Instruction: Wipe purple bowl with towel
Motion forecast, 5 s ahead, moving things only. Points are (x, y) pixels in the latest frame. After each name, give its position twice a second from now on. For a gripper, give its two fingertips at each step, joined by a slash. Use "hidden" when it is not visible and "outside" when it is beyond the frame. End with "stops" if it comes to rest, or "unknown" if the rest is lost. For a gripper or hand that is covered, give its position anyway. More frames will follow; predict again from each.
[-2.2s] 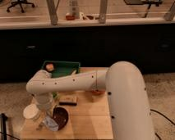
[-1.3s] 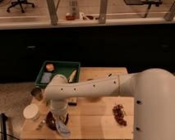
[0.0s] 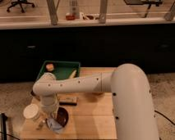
blue towel: (54, 125) (61, 125) (62, 120) (62, 120) (62, 122) (62, 123) (63, 120) (58, 123) (59, 125) (63, 121) (61, 118)
robot's right gripper: (52, 122)/(51, 122) (59, 122)/(58, 123) (62, 115)/(60, 115) (55, 116)/(53, 116) (55, 121)/(53, 121) (61, 119)/(60, 120) (61, 114)/(60, 114) (54, 117)/(53, 118) (55, 124)/(53, 124) (63, 117)/(62, 117) (59, 113)/(57, 113)

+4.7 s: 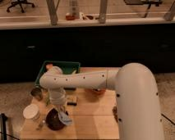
blue towel: (65, 118) (58, 117) (54, 124) (60, 124) (59, 123) (57, 122) stops
robot's right gripper: (63, 115)/(62, 115) (56, 114)/(54, 114) (51, 121)/(50, 122) (58, 121)/(57, 122) (62, 114)/(61, 114) (56, 114)/(54, 115) (54, 118)/(53, 119) stops

